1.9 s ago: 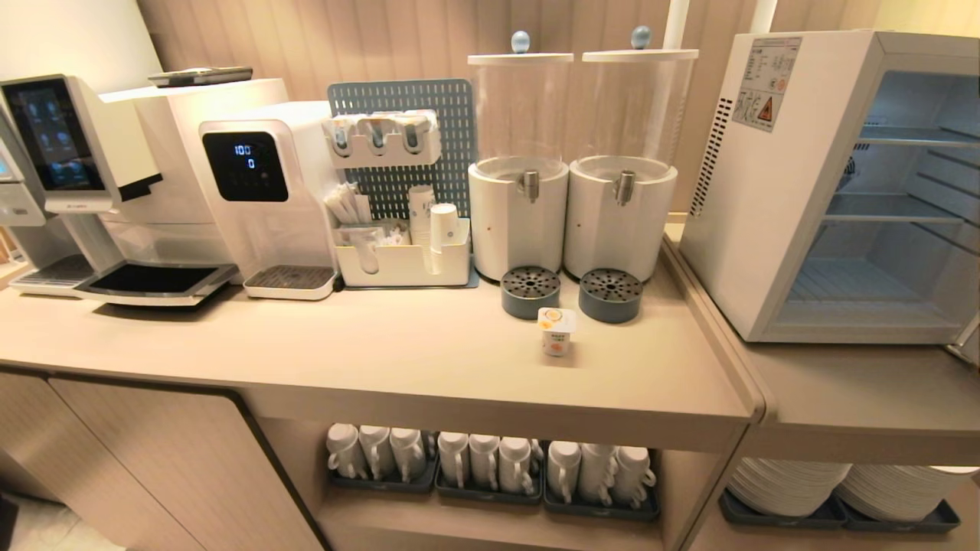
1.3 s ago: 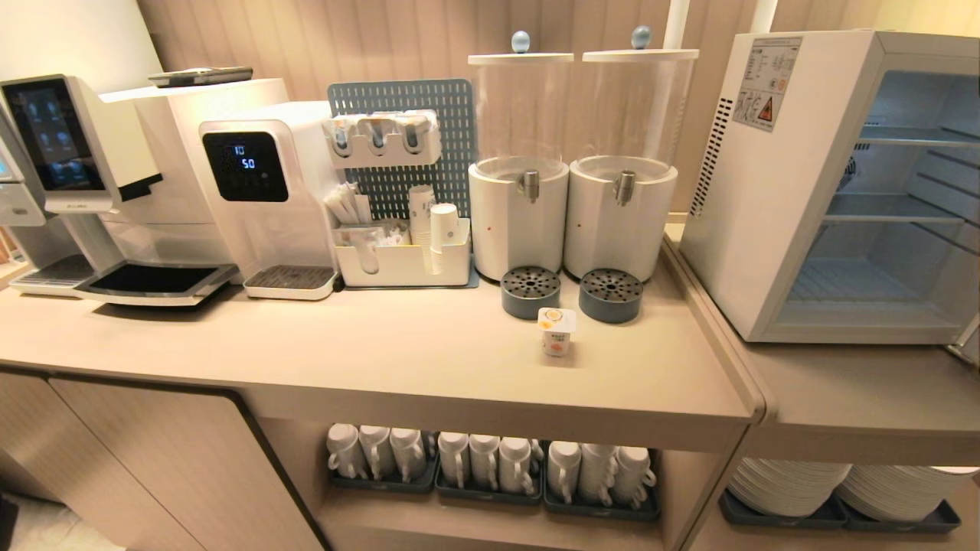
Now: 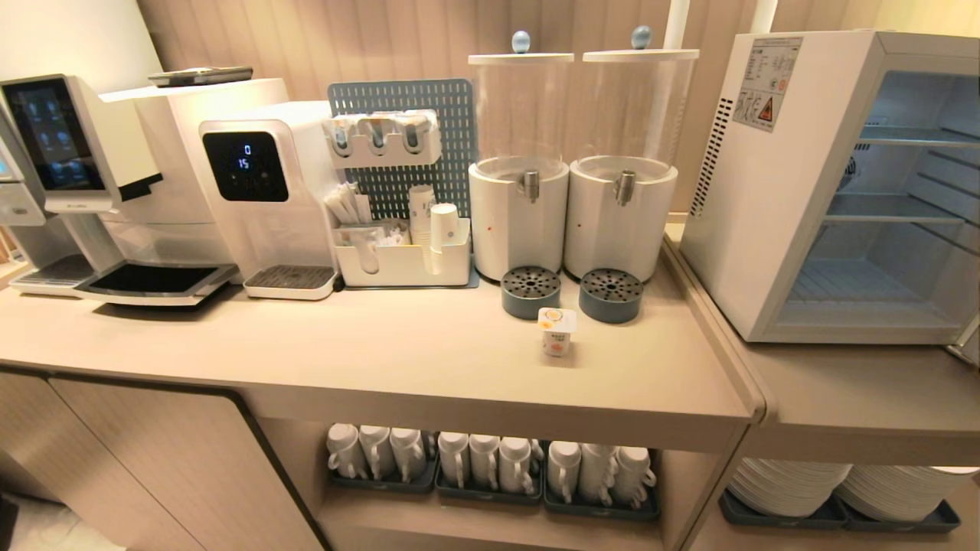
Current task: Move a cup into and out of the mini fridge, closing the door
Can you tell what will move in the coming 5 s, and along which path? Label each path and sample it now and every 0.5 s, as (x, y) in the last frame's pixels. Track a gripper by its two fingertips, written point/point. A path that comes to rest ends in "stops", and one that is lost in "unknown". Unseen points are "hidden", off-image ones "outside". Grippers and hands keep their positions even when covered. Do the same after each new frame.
yogurt cup with blue-printed lid: hidden hidden hidden hidden hidden hidden hidden (781, 309) (780, 308) (766, 297) (756, 290)
yogurt cup with orange-printed lid: (556, 332) (546, 332) (496, 332) (451, 336) (447, 352) stops
robot's right gripper: outside outside outside outside outside outside (916, 268)/(943, 268) (754, 309)/(774, 309) (752, 313)/(772, 315) (738, 312)/(756, 313) (730, 318)/(747, 318)

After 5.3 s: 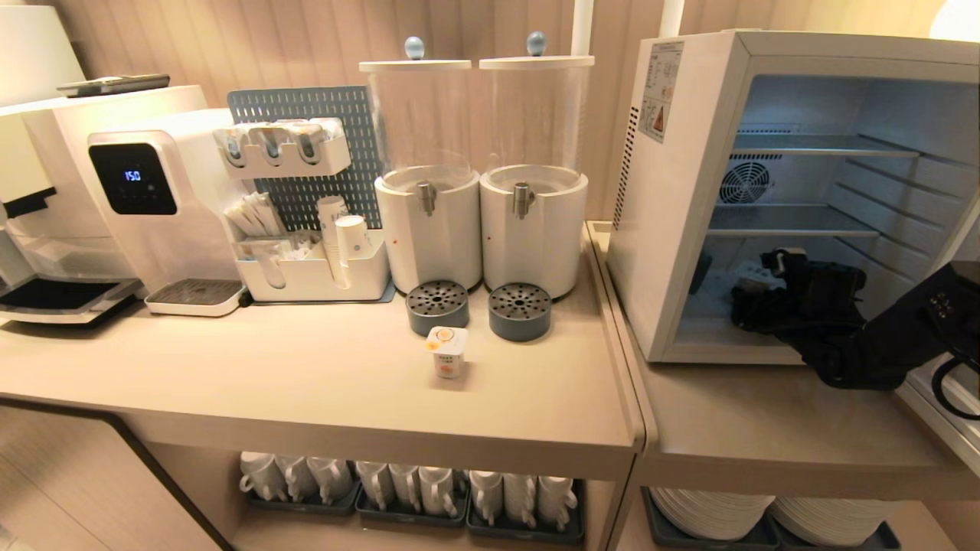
yogurt cup with blue-printed lid: (753, 288) (751, 287) (752, 285) (755, 282) (757, 282) (758, 282) (756, 282) (755, 282) (760, 281) (786, 279) (825, 277)
yogurt cup with orange-printed lid: (447, 352) (447, 352) (447, 352) (447, 352) (447, 352) (447, 352) (447, 352) (447, 352) (451, 352) (487, 351) (537, 350)
robot's right gripper: (727, 319)/(745, 319) (725, 321)/(745, 322) (720, 326)/(759, 326) (732, 340)/(775, 340) (764, 348)/(796, 347) (844, 337)/(846, 337) outside outside outside outside outside

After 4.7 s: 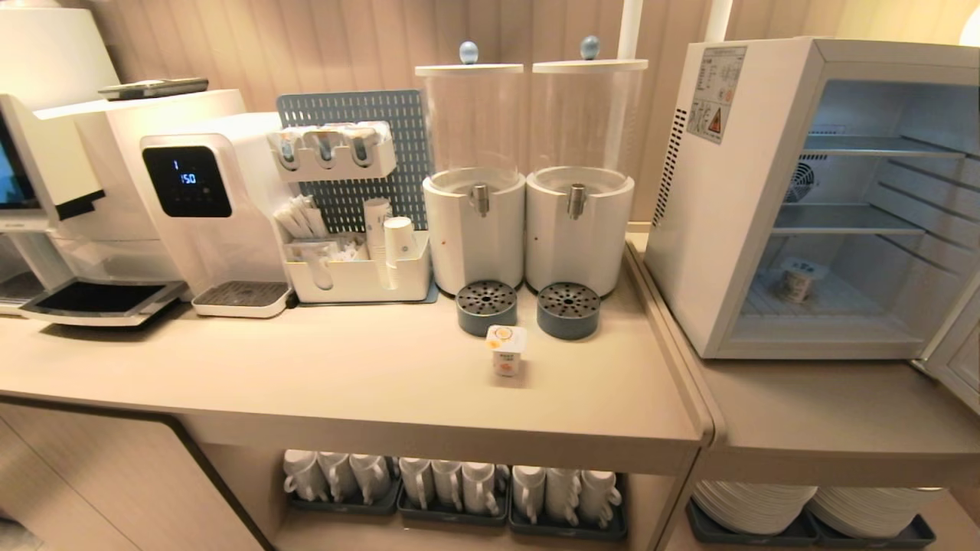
yogurt cup with blue-printed lid: (798, 279) (838, 276) (865, 273) (872, 275) (862, 272) (873, 269) stops
yogurt cup with orange-printed lid: (505, 350) (553, 349) (581, 346) (586, 348) (581, 349) (597, 347) stops
robot's right gripper: outside outside outside outside outside outside outside (805, 305)/(806, 304) (702, 377)/(723, 363) (631, 393)/(665, 363) (605, 382)/(641, 351)

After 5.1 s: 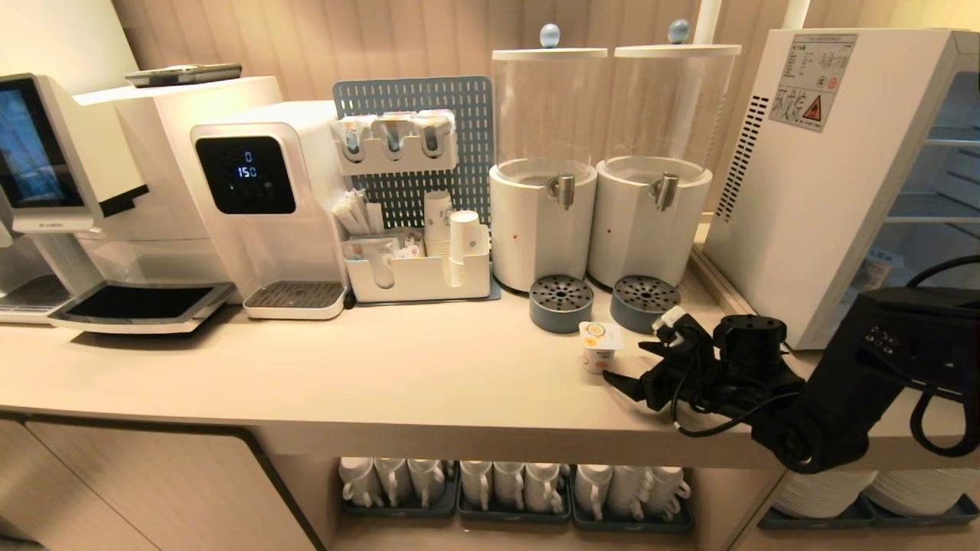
yogurt cup with orange-printed lid: (600, 347) (602, 346) (603, 343) (603, 340) (622, 328) hidden hidden hidden hidden hidden hidden
robot's right gripper: (600, 379)/(637, 347) (583, 366)/(621, 335) (579, 367)/(618, 337) (577, 364)/(611, 339) (596, 345)/(610, 336) (650, 308)/(667, 297) (832, 311)/(853, 294) (736, 322)/outside outside outside outside

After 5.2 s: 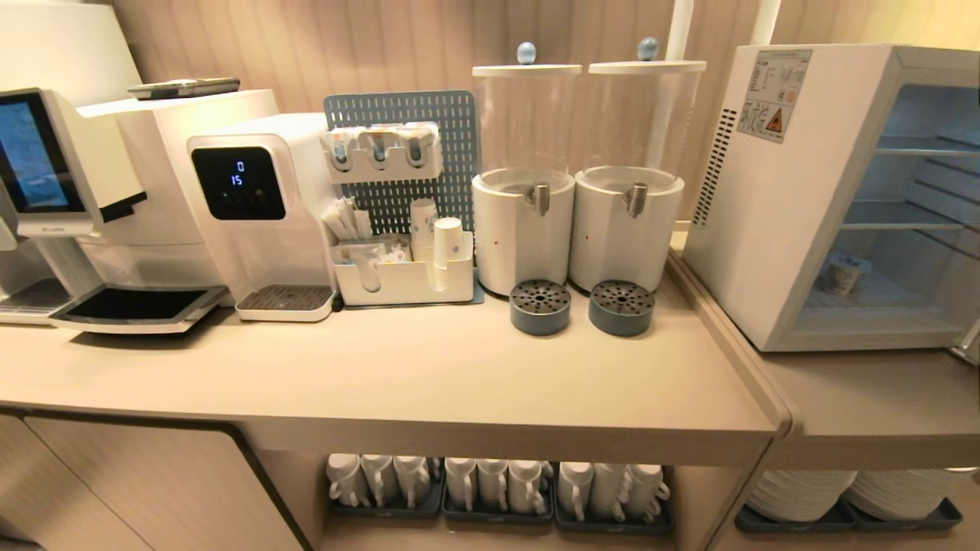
yogurt cup with blue-printed lid: (844, 274) (798, 270) (746, 273) (734, 274) (738, 279) (741, 284) stops
yogurt cup with orange-printed lid: hidden hidden hidden hidden hidden hidden hidden hidden (870, 318) (807, 334) (801, 327)
robot's right gripper: outside outside outside outside outside outside outside outside (802, 330)/(823, 323) (755, 345)/(777, 343) (774, 324)/(799, 326)

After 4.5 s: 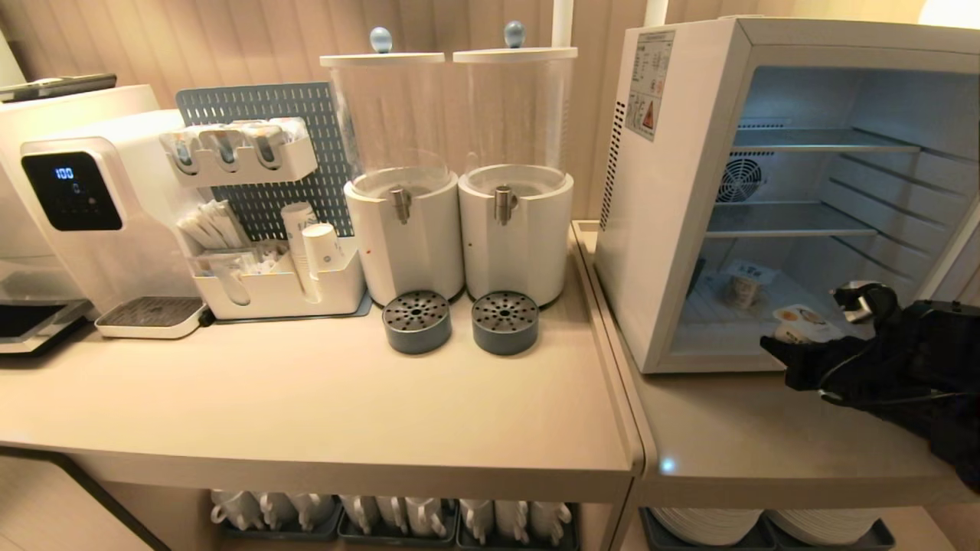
yogurt cup with orange-printed lid: (802, 335) (801, 326) (800, 318) (799, 309) (799, 303) (798, 298) (796, 295) (800, 295) stops
robot's right gripper: (757, 342)/(780, 341) (775, 322)/(799, 325) (772, 318)/(797, 321) (766, 314)/(789, 317) (770, 314)/(793, 318) (769, 318)/(792, 322) (765, 319)/(790, 323) (757, 319)/(798, 326) (760, 324)/(812, 333) (779, 324)/(844, 334) (848, 343)/(850, 343)

